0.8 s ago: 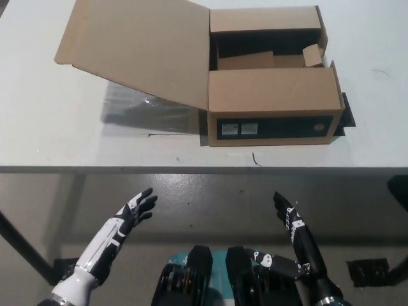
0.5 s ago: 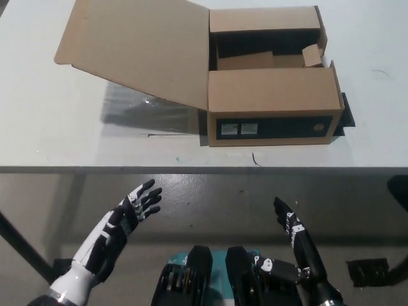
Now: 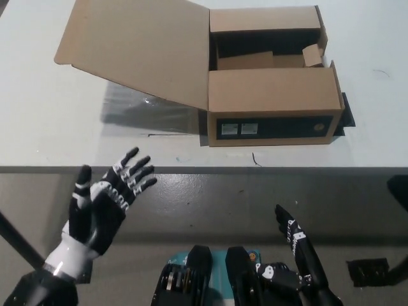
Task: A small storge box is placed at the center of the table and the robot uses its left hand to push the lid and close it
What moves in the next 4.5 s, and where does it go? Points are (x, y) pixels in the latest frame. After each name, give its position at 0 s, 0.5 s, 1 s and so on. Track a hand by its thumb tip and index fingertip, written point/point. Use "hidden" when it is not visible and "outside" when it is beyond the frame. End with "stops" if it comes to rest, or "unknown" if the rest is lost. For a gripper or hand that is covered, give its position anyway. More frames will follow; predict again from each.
brown cardboard box lid: (140, 45) (140, 45) (140, 45) (140, 45) (140, 45) (147, 31) (244, 27) (264, 41) (280, 52) (280, 52)
left robot hand: (86, 166)/(137, 149) (55, 129)/(118, 112) (39, 106)/(109, 89) (48, 100)/(115, 87) (63, 74)/(122, 73) (71, 35)/(120, 31) (161, 0)/(203, 0) (192, 15)/(222, 18) (209, 34)/(231, 35) (174, 61)/(207, 43)
right robot hand: (248, 265)/(278, 206) (248, 266)/(278, 207) (248, 266)/(279, 207) (249, 263)/(280, 204) (249, 259)/(280, 200) (248, 256)/(280, 197) (247, 252)/(279, 194) (247, 248)/(278, 188) (246, 246)/(276, 185) (247, 251)/(275, 192)

